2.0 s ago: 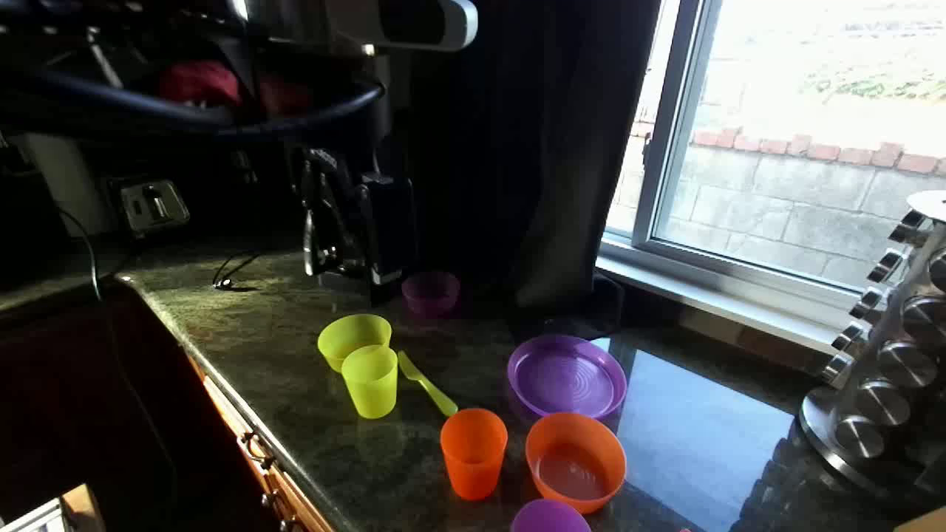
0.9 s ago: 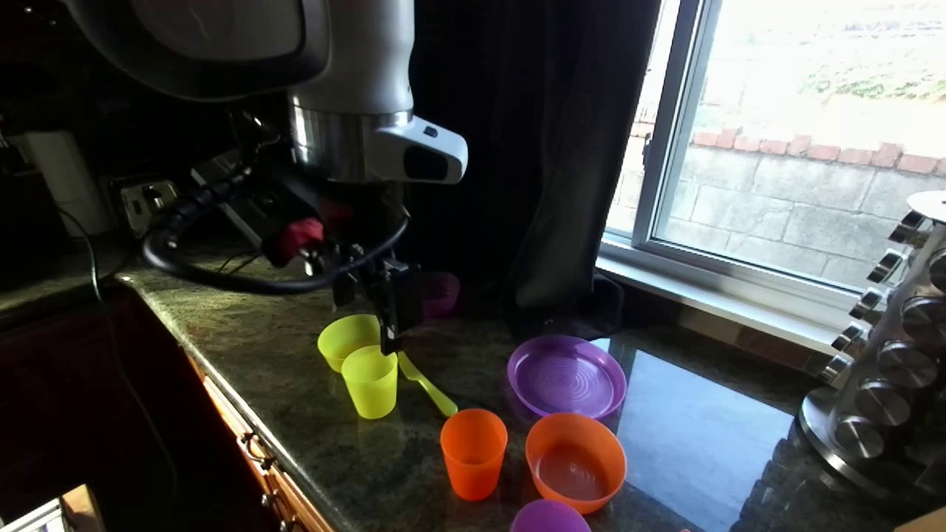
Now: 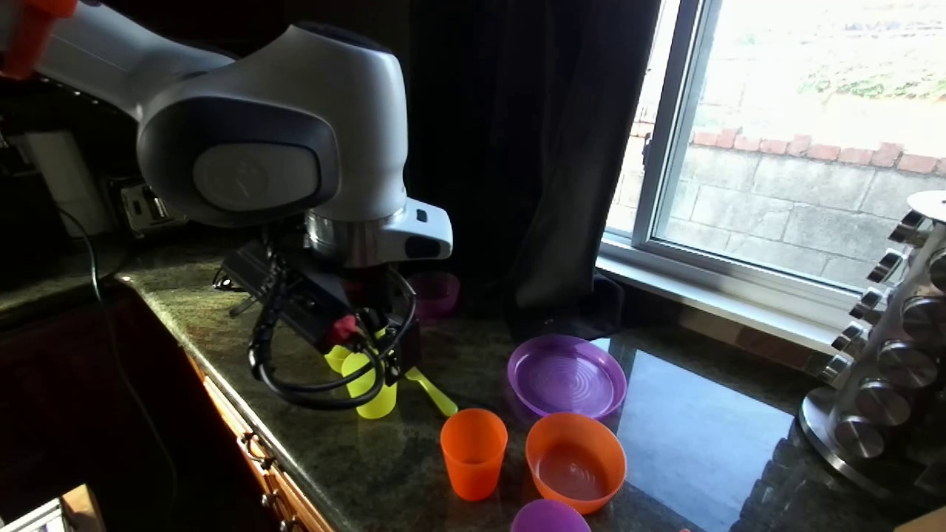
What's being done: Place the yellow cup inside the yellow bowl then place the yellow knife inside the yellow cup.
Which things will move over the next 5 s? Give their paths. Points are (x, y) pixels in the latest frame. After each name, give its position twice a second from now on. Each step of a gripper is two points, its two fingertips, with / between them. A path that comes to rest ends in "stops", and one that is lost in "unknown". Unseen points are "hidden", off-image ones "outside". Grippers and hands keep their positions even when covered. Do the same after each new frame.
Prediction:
yellow cup: (371, 381) (371, 381) (371, 381) (371, 381) (370, 380) (363, 369) (358, 337) (341, 323) (350, 328) stops
gripper: (393, 379)/(345, 343) (398, 389)/(352, 352) (409, 400)/(364, 364) (401, 404)/(375, 384) (392, 390)/(390, 388) (385, 376)/(383, 374) (379, 337)/(377, 336) (360, 319)/(358, 318) (369, 325)/(367, 324) (377, 332)/(364, 326) (399, 315)/(367, 294)

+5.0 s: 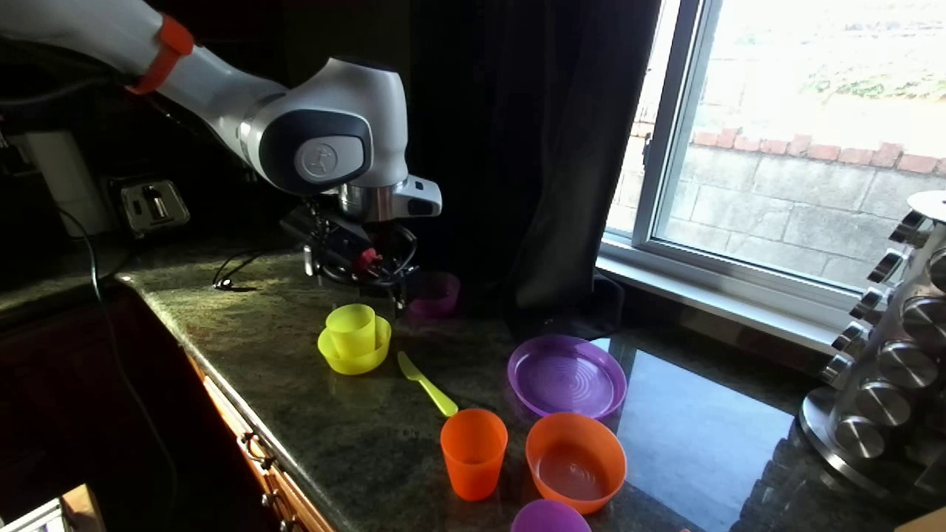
yellow plastic knife: (427, 384) (427, 384) (427, 384) (427, 384) (427, 384) (427, 384) (427, 384) (427, 385) (426, 387) (420, 362) (411, 328)
gripper: (399, 315)/(367, 294) (418, 329)/(395, 294) (428, 356)/(422, 313) (431, 379)/(438, 335) (429, 394)/(441, 351) (427, 404)/(441, 361) (430, 407)/(442, 373) (433, 404)/(439, 387) (437, 397)/(441, 389) (446, 369)/(449, 361) (440, 323)/(441, 315)

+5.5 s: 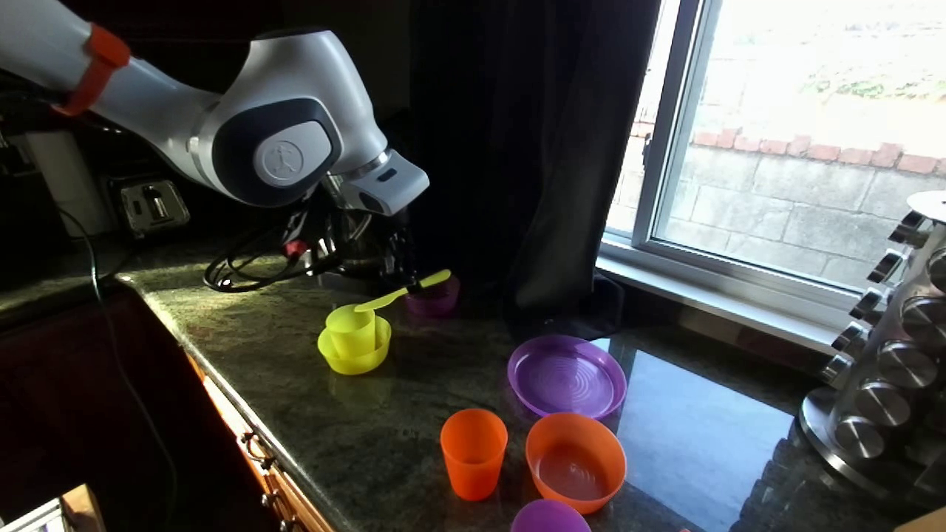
yellow plastic knife: (402, 291) (393, 289) (385, 292) (379, 293) (377, 293) (376, 296) (374, 308) (372, 316) stops
gripper: (417, 291)/(417, 282) (405, 283)/(403, 275) (398, 284)/(395, 277) (392, 284)/(388, 278) (388, 285)/(383, 279) (385, 290)/(382, 284) (386, 296)/(382, 290) (387, 305)/(374, 283) (374, 323)/(359, 294) (361, 309)/(345, 278) (348, 299)/(334, 268)

